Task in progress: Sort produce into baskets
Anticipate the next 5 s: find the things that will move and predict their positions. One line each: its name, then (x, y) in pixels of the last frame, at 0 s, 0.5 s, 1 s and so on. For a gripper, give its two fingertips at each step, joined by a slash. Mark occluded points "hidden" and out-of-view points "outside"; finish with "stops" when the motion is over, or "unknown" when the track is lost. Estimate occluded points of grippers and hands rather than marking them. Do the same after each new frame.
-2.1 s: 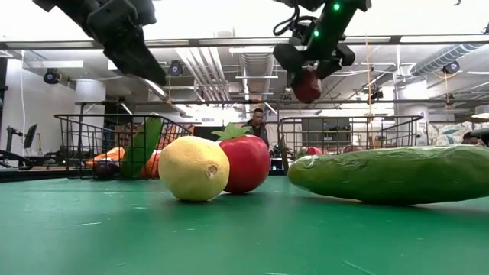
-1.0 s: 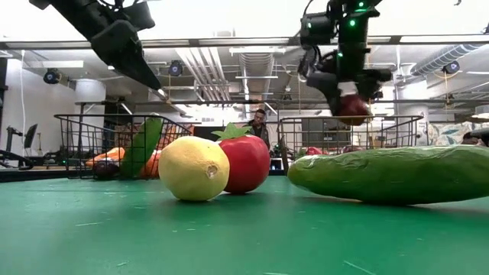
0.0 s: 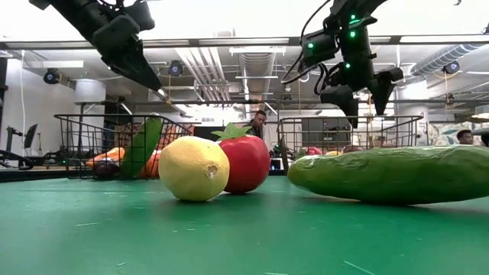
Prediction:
small red strawberry: hidden hidden hidden hidden hidden hidden hidden hidden hidden (326, 123) (304, 94)
robot's left gripper: (158, 88)/(159, 86) (157, 88)/(156, 82) (160, 78)/(157, 70) (164, 73)/(161, 64) (164, 74)/(161, 65) (165, 72)/(163, 63) (166, 72)/(164, 64) (166, 72)/(164, 64) (166, 72)/(164, 63) (167, 70)/(166, 60) (167, 68)/(166, 57)
robot's right gripper: (356, 128)/(380, 117) (317, 90)/(340, 88) (312, 63)/(333, 72) (329, 58)/(354, 74) (372, 134)/(396, 132) (391, 176)/(411, 165) (389, 187)/(406, 176) (389, 185)/(401, 179) (384, 183)/(390, 180) (317, 120)/(323, 122) (291, 92)/(298, 93)

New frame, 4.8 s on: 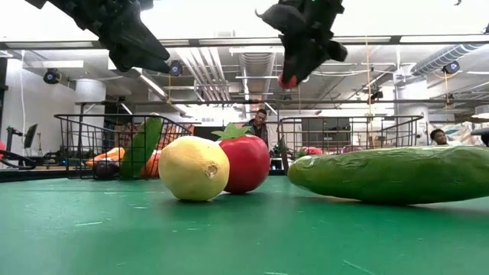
small red strawberry: (289, 80) (327, 114) (330, 130) (325, 151) stops
robot's left gripper: (168, 69)/(167, 58) (167, 69)/(166, 58) (167, 69)/(166, 58) (169, 67)/(168, 56) (183, 67)/(182, 57) (208, 63)/(201, 53) (190, 89)/(178, 82) (163, 88)/(136, 76) (193, 99)/(148, 91) (212, 133)/(164, 134) (212, 160)/(169, 160)
robot's right gripper: (286, 84)/(293, 87) (324, 117)/(331, 117) (327, 133)/(333, 132) (321, 128)/(334, 125) (301, 94)/(315, 95) (302, 57)/(314, 68) (303, 49)/(315, 61) (296, 58)/(308, 67) (291, 66)/(303, 72) (289, 68)/(300, 74) (288, 68)/(300, 73)

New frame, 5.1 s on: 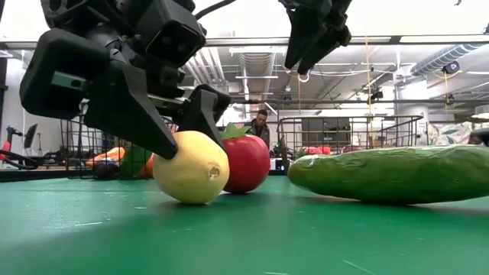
pale yellow fruit: (191, 167) (185, 121) (177, 49) (167, 6) (175, 10) (182, 2) (185, 0) (208, 6) (237, 13) (276, 57) (323, 125)
robot's left gripper: (211, 161)/(168, 161) (200, 145)/(155, 142) (199, 39)/(166, 21) (181, 15)/outside (187, 17)/outside (193, 6)/outside outside outside (186, 22)/outside (160, 64)/(147, 39) (166, 65)/(154, 40)
robot's right gripper: (288, 68)/(300, 73) (288, 68)/(298, 73) (244, 17)/(248, 23) outside outside outside outside outside outside (291, 77)/(306, 75) (319, 113)/(338, 108)

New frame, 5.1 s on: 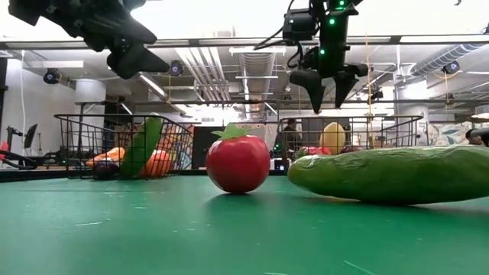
pale yellow fruit: (332, 139) (335, 151) (331, 153) (327, 155) stops
green cucumber: (397, 175) (397, 175) (397, 175) (397, 175) (397, 175) (395, 175) (394, 175) (343, 87) (285, 0) (243, 2) (200, 4)
robot's left gripper: (166, 66)/(155, 41) (168, 87)/(158, 65) (189, 76)/(179, 48) (163, 84)/(141, 57) (135, 48)/(99, 13) (135, 49)/(98, 23) (144, 43)/(112, 19) (134, 12)/outside outside outside outside
robot's right gripper: (317, 112)/(338, 108) (291, 95)/(312, 93) (265, 57)/(285, 60) (260, 41)/(275, 63) (342, 54)/(359, 85) (405, 110)/(408, 131) (423, 202)/(409, 191) (396, 117)/(390, 125) outside outside outside

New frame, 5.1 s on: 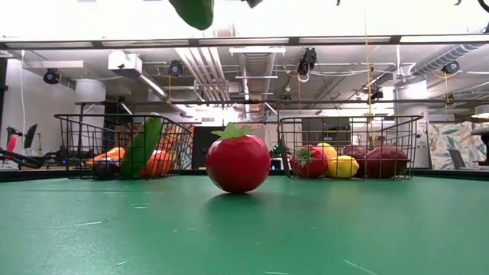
green cucumber: (192, 4) (186, 8) (154, 52) (128, 98) (127, 120) (127, 142) (127, 156) stops
robot's left gripper: outside outside (168, 22)/(170, 18) (143, 81)/(147, 83) (138, 99)/(147, 103) (148, 84)/(154, 81) (155, 58)/(151, 47) (155, 60)/(152, 49) (159, 74)/(156, 66) (164, 85)/(162, 79) (166, 34)/(150, 16)
robot's right gripper: outside outside outside/(213, 17) (194, 5)/(217, 26) (198, 15)/(221, 35) (247, 53)/(267, 75) (446, 46)/(467, 73) outside outside outside (266, 60)/(281, 82)

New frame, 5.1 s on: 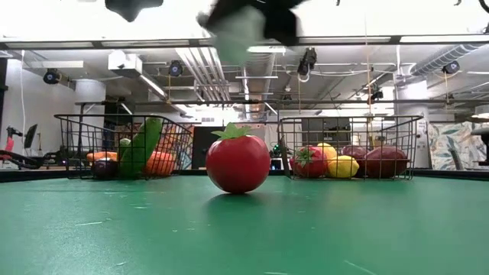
white vegetable: (235, 35) (177, 0) (173, 1) (175, 3) (175, 5) (175, 11) (167, 34) (141, 78) (109, 128) (96, 143) (88, 151)
robot's left gripper: (162, 9)/outside outside outside outside outside outside (175, 12)/(175, 12) (145, 69)/(145, 69) (121, 118)/(121, 118) (124, 119)/(129, 121) (148, 85)/(150, 80)
robot's right gripper: (211, 28)/(225, 52) outside outside outside outside outside (158, 1)/(174, 11) (175, 23)/(192, 32) (198, 62)/(213, 66) (209, 74)/(223, 77) (247, 81)/(253, 97)

